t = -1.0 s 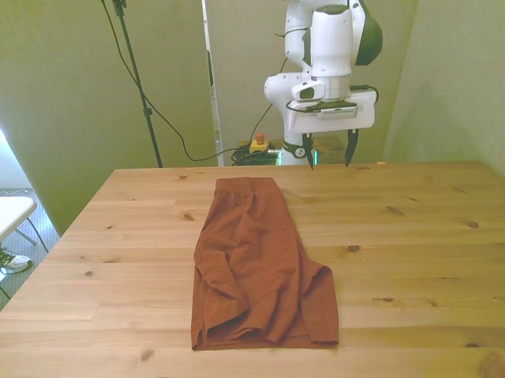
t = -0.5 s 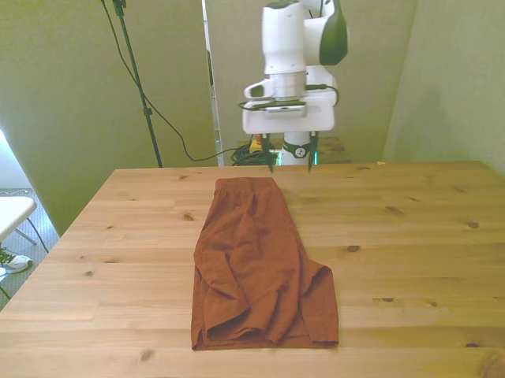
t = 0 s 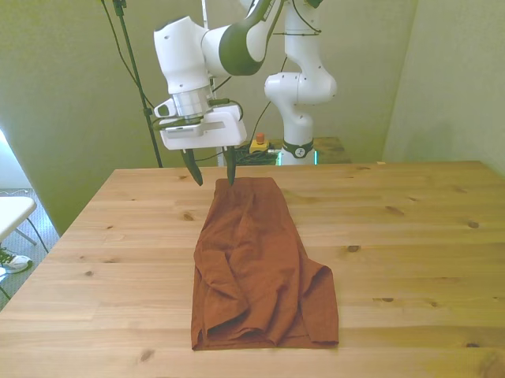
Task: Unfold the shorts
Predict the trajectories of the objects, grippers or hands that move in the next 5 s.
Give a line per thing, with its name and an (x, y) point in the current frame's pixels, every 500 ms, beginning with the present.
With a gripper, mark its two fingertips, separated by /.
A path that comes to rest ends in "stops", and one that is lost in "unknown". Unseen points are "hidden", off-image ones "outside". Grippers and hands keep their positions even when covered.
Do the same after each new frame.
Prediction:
rust-brown shorts: (259, 269) (259, 269) (259, 269) (259, 267) (260, 266) (262, 264) (270, 267) (273, 268) (275, 268) stops
gripper: (203, 181)/(231, 181) (217, 195)/(243, 190) (230, 199)/(252, 192) (234, 198)/(247, 193) (240, 195)/(242, 194) (267, 173)/(267, 173) (325, 177)/(325, 177) (337, 185)/(345, 180) (361, 192)/(384, 178) (214, 236)/(256, 232) (212, 275)/(249, 281)

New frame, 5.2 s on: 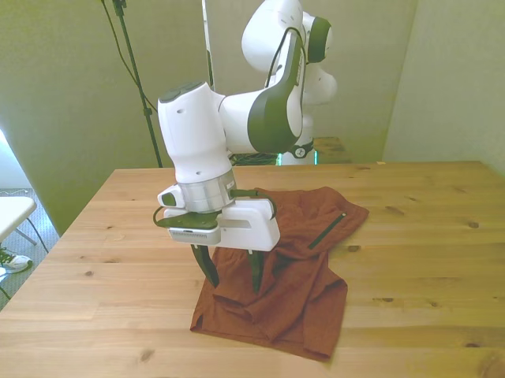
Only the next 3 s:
rust-brown shorts: (277, 269) (277, 269) (277, 269) (277, 268) (278, 268) (291, 270) (320, 276)
gripper: (217, 279)/(254, 286) (225, 286)/(262, 292) (231, 284)/(254, 287) (239, 283)/(245, 284) (268, 276)/(268, 276) (377, 268)/(377, 268) (437, 279)/(437, 279)

